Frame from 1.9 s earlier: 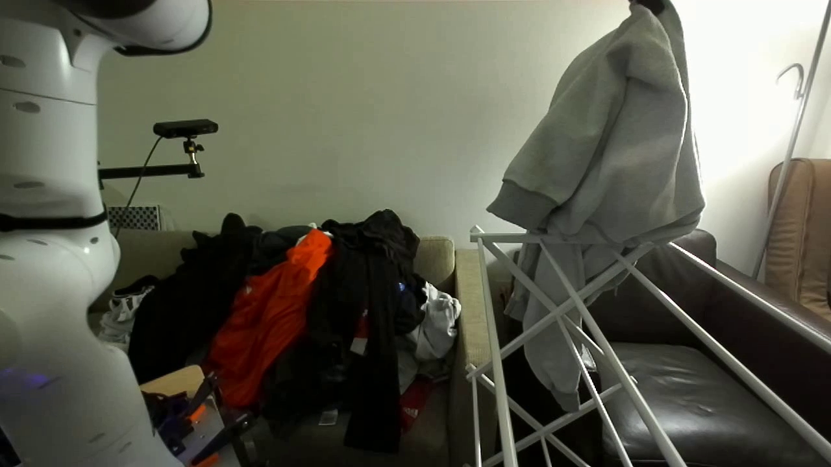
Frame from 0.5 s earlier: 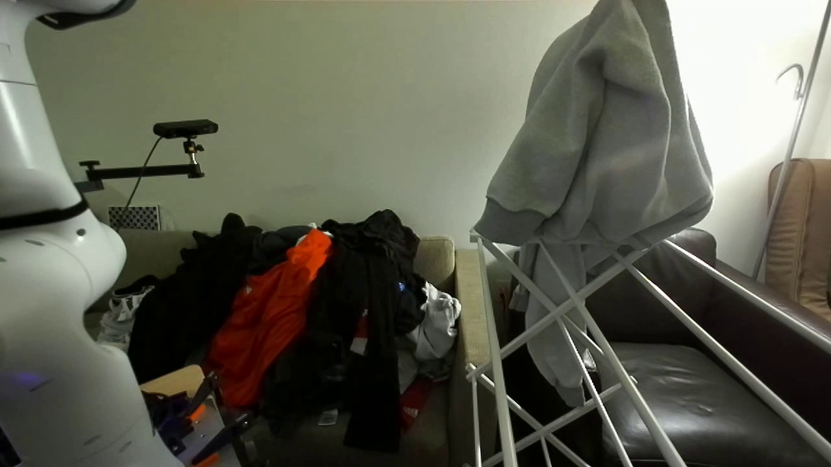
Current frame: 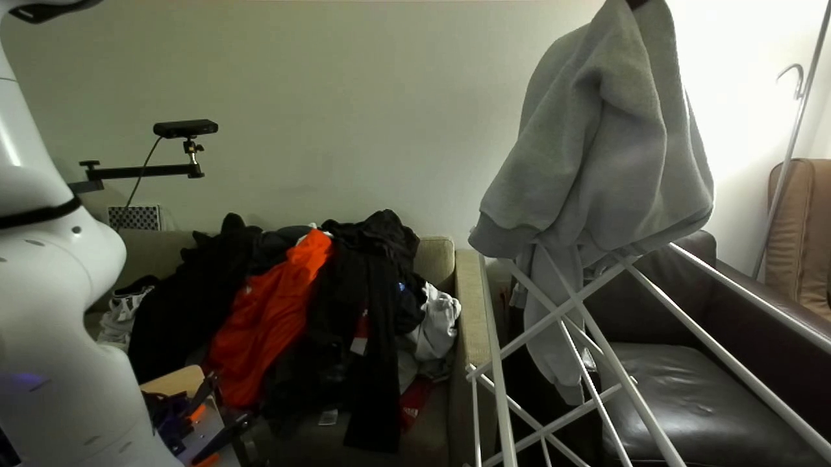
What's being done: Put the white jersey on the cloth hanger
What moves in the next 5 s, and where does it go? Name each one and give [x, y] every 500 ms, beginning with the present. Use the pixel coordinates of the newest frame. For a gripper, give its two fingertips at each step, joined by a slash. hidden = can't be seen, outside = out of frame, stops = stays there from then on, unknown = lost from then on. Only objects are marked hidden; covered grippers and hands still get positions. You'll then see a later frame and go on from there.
light grey-white jersey: [602, 176] [604, 181] [604, 187] [605, 192] [605, 192] [613, 197] [621, 202] [662, 215] [689, 235] [697, 270] [700, 310]
gripper: [639, 6]/[635, 10] [646, 21]/[642, 24] [655, 40]/[652, 43] [653, 46]/[650, 48] [653, 46]/[650, 48] [658, 65]/[655, 67] [700, 82]/[697, 83] [806, 93]/[799, 95] outside outside outside

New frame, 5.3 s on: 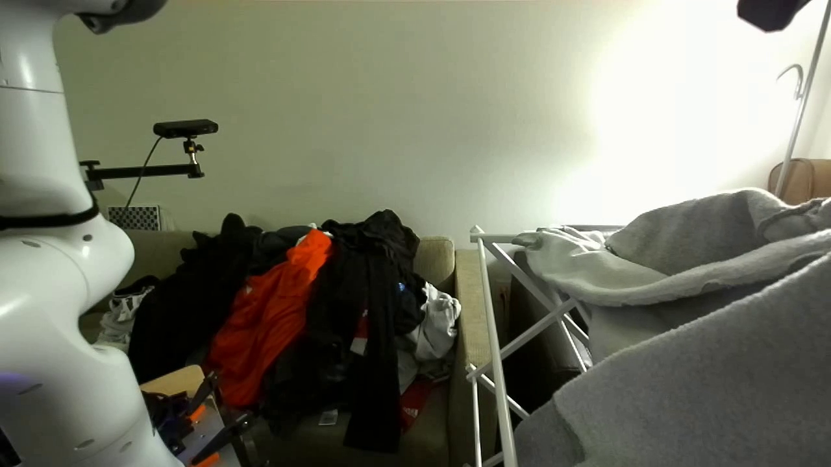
gripper: outside outside outside outside outside [722, 88]/[668, 115] [639, 124]/[605, 141] [629, 134]/[596, 149] stops

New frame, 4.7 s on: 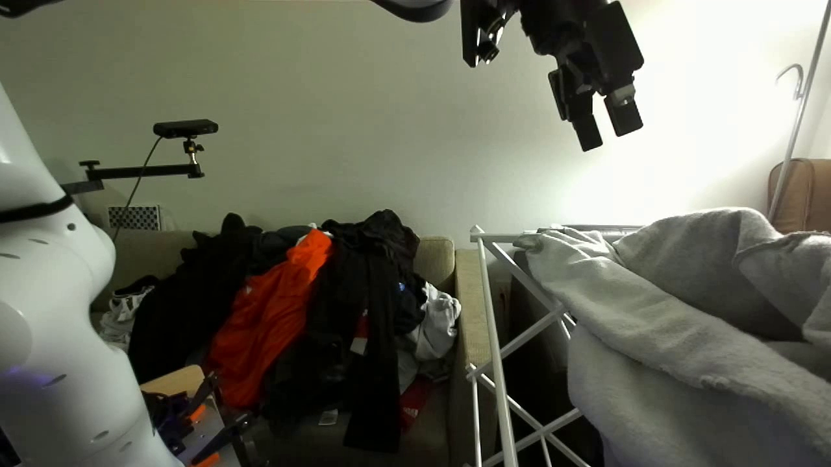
gripper: [629, 134]/[596, 149] [629, 134]/[596, 149] [597, 140]/[569, 149] [557, 151]/[522, 154] [545, 178]/[501, 178] [512, 193]/[471, 191] [475, 191]/[437, 191] [460, 194]/[426, 192] [449, 202]/[419, 200] stops

